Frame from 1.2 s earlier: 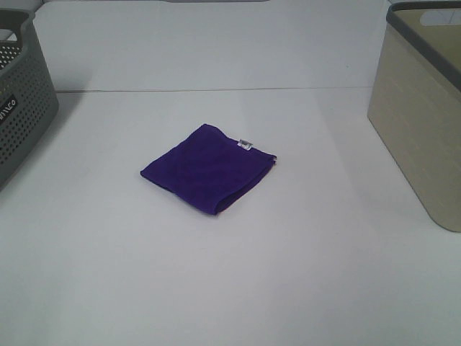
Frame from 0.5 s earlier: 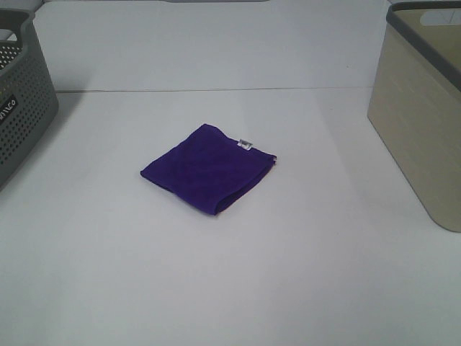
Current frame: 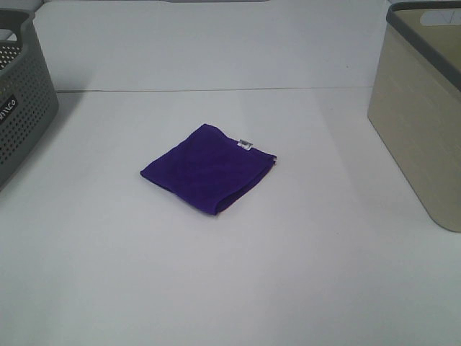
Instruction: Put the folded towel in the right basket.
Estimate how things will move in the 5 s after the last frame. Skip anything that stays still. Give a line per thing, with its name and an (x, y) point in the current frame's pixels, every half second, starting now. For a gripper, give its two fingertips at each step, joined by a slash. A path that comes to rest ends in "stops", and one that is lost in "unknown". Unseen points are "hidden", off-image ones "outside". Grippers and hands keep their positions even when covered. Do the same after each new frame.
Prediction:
folded purple towel: (208, 169) (208, 169) (208, 169) (208, 169) (208, 169) (208, 169) (208, 169) (208, 169) (208, 169) (203, 169) (176, 172)
black robot gripper: outside outside outside outside outside outside outside outside (251, 150)/(298, 169) (232, 151)/(277, 172) (197, 156)/(223, 171)

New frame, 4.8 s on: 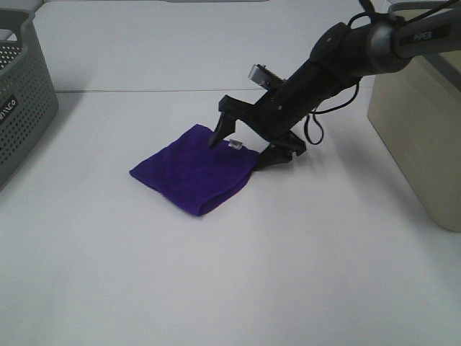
folded purple towel: (195, 169) (150, 176) (151, 187) (262, 95) (362, 14) hidden hidden hidden hidden hidden hidden
black robot gripper: (211, 147)/(254, 169) (178, 169)/(181, 174) (182, 174)/(185, 178) (175, 117)/(179, 121) outside outside outside outside outside outside outside

